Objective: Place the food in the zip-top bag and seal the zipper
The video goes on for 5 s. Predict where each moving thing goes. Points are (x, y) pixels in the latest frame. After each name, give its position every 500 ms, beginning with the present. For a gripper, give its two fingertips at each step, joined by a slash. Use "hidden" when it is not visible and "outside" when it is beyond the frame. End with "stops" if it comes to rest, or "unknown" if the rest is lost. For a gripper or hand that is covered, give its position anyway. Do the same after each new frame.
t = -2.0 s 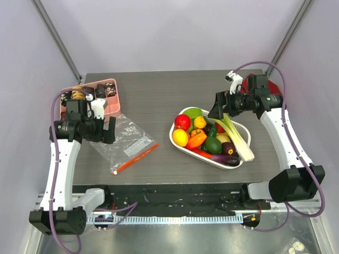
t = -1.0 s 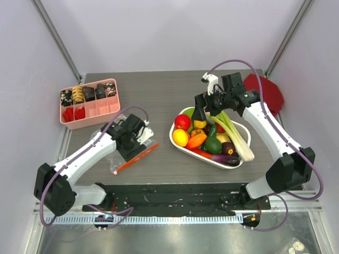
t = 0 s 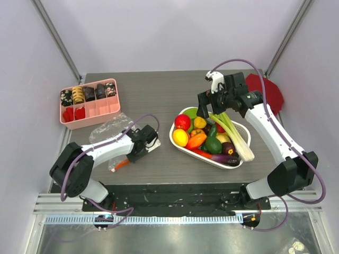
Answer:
clear zip-top bag with orange zipper: (122, 141) (129, 124) (131, 117) (133, 116) (135, 117) (142, 124) (143, 126) (148, 128) (149, 127) (137, 123) (129, 126)
robot's left gripper: (128, 156)/(130, 158) (129, 126)/(129, 126) (132, 121)/(132, 121) (137, 118)/(137, 118) (130, 114)/(130, 114) (127, 122)/(128, 123) (130, 120)/(133, 121) (130, 124)/(130, 124) (134, 126)/(134, 126) (129, 120)/(129, 120) (125, 118)/(125, 118)
robot's right gripper: (197, 114)/(212, 107) (189, 100)/(203, 96) (154, 106)/(164, 105) (140, 110)/(147, 110) (150, 117)/(150, 117) (160, 127)/(160, 127) (156, 130)/(156, 130) (170, 122)/(170, 122) (169, 117)/(179, 109) (177, 114)/(189, 105) (179, 116)/(191, 105)

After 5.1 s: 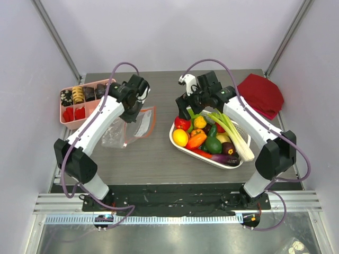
clear zip-top bag with orange zipper: (129, 128) (134, 126) (135, 126) (135, 125) (145, 123) (149, 124) (152, 125) (157, 120) (149, 117) (145, 122) (145, 124)
red apple: (182, 122) (182, 122) (183, 122) (181, 116) (175, 96) (162, 106) (156, 118) (161, 131) (153, 127) (140, 134) (135, 138)
robot's left gripper: (128, 121)/(128, 121) (139, 122)/(139, 122) (139, 121)/(139, 121) (138, 121)/(138, 121) (148, 116)/(148, 116) (151, 115)/(151, 115) (152, 114)/(152, 114) (152, 112)/(152, 112) (144, 113)/(144, 113) (142, 116)/(142, 116) (146, 116)/(146, 116)
robot's right gripper: (180, 117)/(191, 107) (179, 124)/(189, 114) (178, 127)/(187, 117) (178, 120)/(185, 112) (173, 98)/(182, 91) (152, 104)/(161, 97) (157, 119)/(167, 111) (163, 113)/(174, 100) (180, 137)/(190, 125) (176, 140)/(186, 128) (178, 142)/(185, 134)

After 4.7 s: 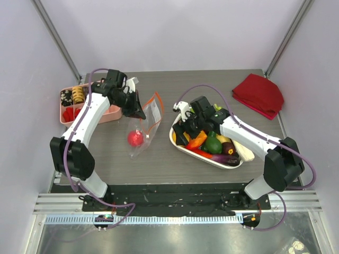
clear zip-top bag with orange zipper: (145, 124) (145, 123) (151, 122) (156, 122) (156, 122) (155, 120) (155, 120) (155, 120) (155, 120) (155, 121) (154, 122)
red apple: (136, 138) (135, 138) (143, 135) (148, 134) (145, 136) stops
yellow lemon: (181, 138) (180, 138) (171, 115) (162, 106) (153, 127) (147, 125) stops
orange-red mango: (197, 141) (195, 142) (195, 142) (195, 142) (195, 142) (195, 142) (195, 142) (195, 142) (193, 141) (183, 121) (170, 108)
robot's left gripper: (145, 117)/(145, 117) (147, 116)/(147, 116) (153, 112)/(153, 112) (155, 112)/(155, 112) (155, 112)/(155, 112) stops
robot's right gripper: (177, 144)/(186, 133) (179, 140)/(185, 133) (177, 106)/(184, 100) (161, 107)/(168, 102) (166, 115)/(178, 104) (196, 145)/(200, 127) (196, 154)/(188, 137) (197, 151)/(189, 138) (196, 146)/(190, 137) (192, 119)/(192, 107) (175, 115)/(174, 103)

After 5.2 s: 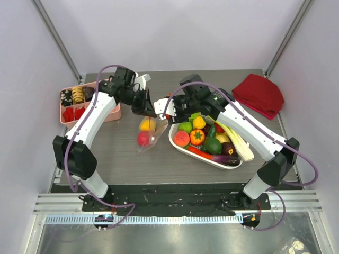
orange-red mango: (166, 112) (159, 126) (157, 129) (160, 130) stops
dark green avocado: (213, 146) (213, 146) (213, 146) (213, 146) (213, 146) (210, 144) (176, 124) (158, 112) (155, 129) (154, 135) (155, 135)
robot's right gripper: (173, 118)/(171, 106) (171, 124)/(165, 104) (190, 121)/(196, 101) (207, 148)/(216, 135) (208, 154)/(218, 142) (207, 146)/(213, 137) (173, 103)/(180, 94) (155, 117)/(162, 107) (169, 105)/(181, 93) (190, 117)/(197, 100) (190, 121)/(190, 104)

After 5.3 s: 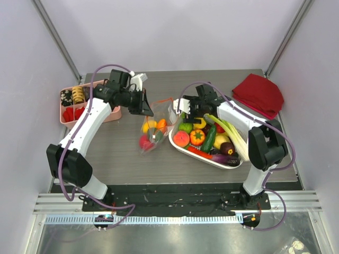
light green starfruit: (190, 115) (191, 109) (188, 82) (162, 101) (163, 124) (163, 125) stops
yellow pepper: (199, 123) (199, 124) (199, 122) (199, 122) (199, 122) (199, 122) (198, 123) (197, 120) (180, 110) (164, 110) (162, 126)
robot's right gripper: (189, 120)/(189, 106) (192, 113)/(192, 104) (187, 82)/(193, 74) (157, 97)/(162, 92) (164, 104)/(174, 95) (192, 123)/(201, 109) (196, 131)/(201, 117) (197, 124)/(201, 115) (194, 96)/(200, 86) (161, 115)/(164, 104) (160, 119)/(166, 101)

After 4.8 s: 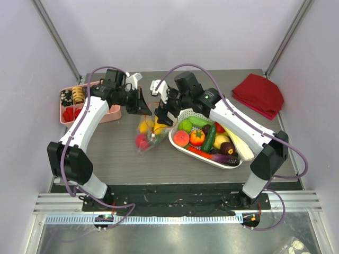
orange bell pepper: (197, 138) (197, 138) (197, 138) (197, 136) (192, 122) (174, 103) (156, 118) (156, 120) stops
robot's right gripper: (158, 122)/(163, 104) (187, 115)/(197, 99) (194, 141)/(199, 126) (195, 146)/(199, 132) (190, 123)/(196, 109) (167, 114)/(172, 99) (154, 125)/(160, 110) (180, 115)/(190, 102) (191, 134)/(198, 123) (196, 133)/(199, 127) (197, 137)/(200, 129)

